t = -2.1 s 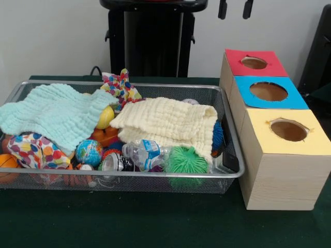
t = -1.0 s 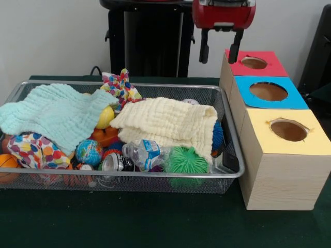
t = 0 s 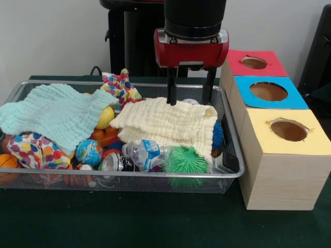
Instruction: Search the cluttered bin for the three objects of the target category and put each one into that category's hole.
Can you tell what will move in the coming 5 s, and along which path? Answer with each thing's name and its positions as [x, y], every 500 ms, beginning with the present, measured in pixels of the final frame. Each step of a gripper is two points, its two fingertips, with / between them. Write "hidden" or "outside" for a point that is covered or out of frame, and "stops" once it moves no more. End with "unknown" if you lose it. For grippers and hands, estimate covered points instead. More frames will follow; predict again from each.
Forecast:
gripper: [198, 104]/[174, 104] [192, 117]/[166, 120] [187, 126]/[162, 133] [183, 127]/[160, 138] [174, 127]/[153, 139] [133, 129]/[111, 142] [126, 140]/[106, 154] [137, 144]/[120, 158] [153, 133]/[138, 146] [158, 124]/[144, 138] [153, 124]/[139, 138]

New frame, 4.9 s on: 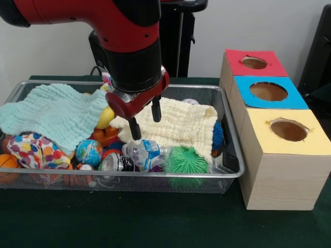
gripper: [154, 124]/[140, 138] [147, 125]/[133, 139] [147, 132]/[133, 145] [150, 138]/[136, 151] [139, 134]/[125, 147] [124, 131]/[109, 143] [134, 137]/[120, 149] [163, 138]/[151, 150] [165, 137]/[154, 149] [166, 140]/[155, 152] [168, 145]/[157, 157]

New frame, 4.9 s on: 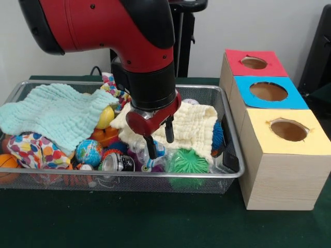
clear plastic bottle with blue label: [152, 153] [152, 155] [152, 156] [153, 158] [157, 160] [169, 161] [180, 157] [185, 153] [194, 146] [190, 146] [186, 148]
cream knitted cloth: [167, 127] [167, 127] [167, 127] [167, 127] [167, 127] [168, 126] [168, 124] [168, 123] [169, 122] [174, 122] [177, 123]
green spiky ball: [188, 168] [188, 167] [188, 167] [189, 168] [191, 169] [196, 169] [198, 169] [197, 169] [195, 169] [195, 167] [196, 166]
gripper: [167, 145]/[156, 157] [168, 147]/[157, 159] [168, 149]/[156, 161] [168, 153]/[157, 165] [171, 157]/[161, 168] [182, 159]/[173, 169] [196, 160]/[190, 168] [196, 158]/[194, 160] [202, 146]/[201, 148] [221, 125]/[221, 125] [213, 99]/[213, 99]

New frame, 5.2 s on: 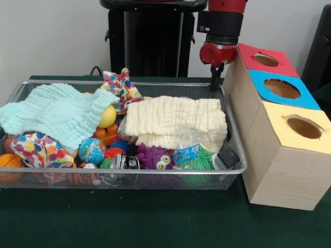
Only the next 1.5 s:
gripper: [214, 90]/[214, 90] [222, 82]/[222, 82] [241, 59]/[241, 59] [269, 37]/[269, 37]

